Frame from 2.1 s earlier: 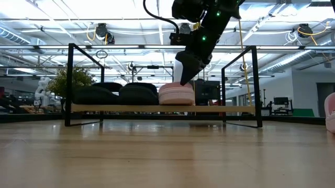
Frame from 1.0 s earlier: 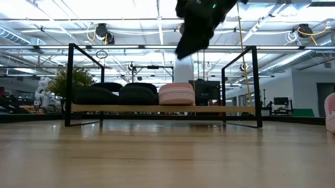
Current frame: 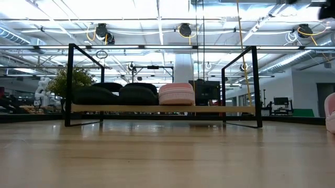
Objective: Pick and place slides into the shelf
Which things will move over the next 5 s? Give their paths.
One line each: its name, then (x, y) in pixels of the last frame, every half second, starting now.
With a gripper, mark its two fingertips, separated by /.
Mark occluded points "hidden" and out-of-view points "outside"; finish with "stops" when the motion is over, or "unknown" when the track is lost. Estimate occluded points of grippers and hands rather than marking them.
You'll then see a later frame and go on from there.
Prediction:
pink slide sandal: (333, 114) (333, 114) (333, 115) (332, 112) (321, 74) (254, 22) (216, 20) (209, 36) (209, 29) (204, 36) (206, 56)
robot's right gripper: outside outside outside outside outside (266, 0)/(266, 0) (209, 20)/(209, 20) (209, 45)/(209, 45) (212, 32)/(212, 32) (208, 45)/(208, 45) (207, 53)/(207, 53)

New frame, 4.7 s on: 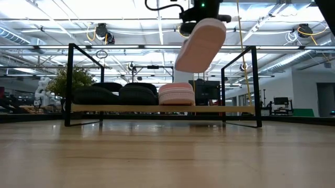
pink slide sandal: (200, 46) (210, 63) (214, 72) (215, 74) (216, 75) (216, 75) (217, 76) (217, 77) (218, 81) (217, 85) (215, 86)
robot's right gripper: (207, 50)/(207, 50) (211, 59)/(211, 59) (227, 74)/(227, 74) (222, 74)/(222, 74) (222, 74)/(222, 74) (222, 75)/(222, 75) (224, 76)/(224, 76) (222, 77)/(222, 77) (223, 79)/(223, 79) (224, 83)/(224, 83) (221, 83)/(221, 83)

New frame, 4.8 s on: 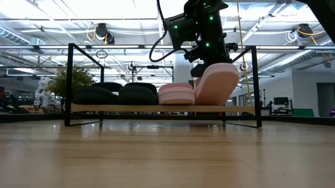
pink slide sandal: (216, 86) (214, 86) (211, 87) (214, 92) (218, 94) stops
robot's right gripper: (222, 83)/(222, 83) (220, 86)/(221, 85) (221, 86)/(222, 86) (222, 87)/(222, 85) (220, 88)/(223, 84) (221, 89)/(224, 85) (222, 84)/(225, 81) (205, 64)/(211, 64) outside/(226, 3) outside outside

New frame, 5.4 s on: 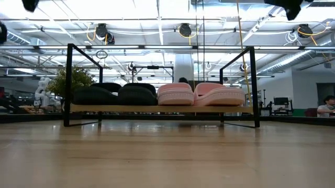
robot's left gripper: outside outside outside outside outside outside (43, 0)/outside (50, 22)/(37, 11) (54, 30)/(42, 20) stops
robot's right gripper: outside outside outside outside outside outside/(283, 1) outside/(286, 1) outside/(285, 5) (305, 1)/(288, 13) (296, 16)/(282, 26) (296, 16)/(282, 27)

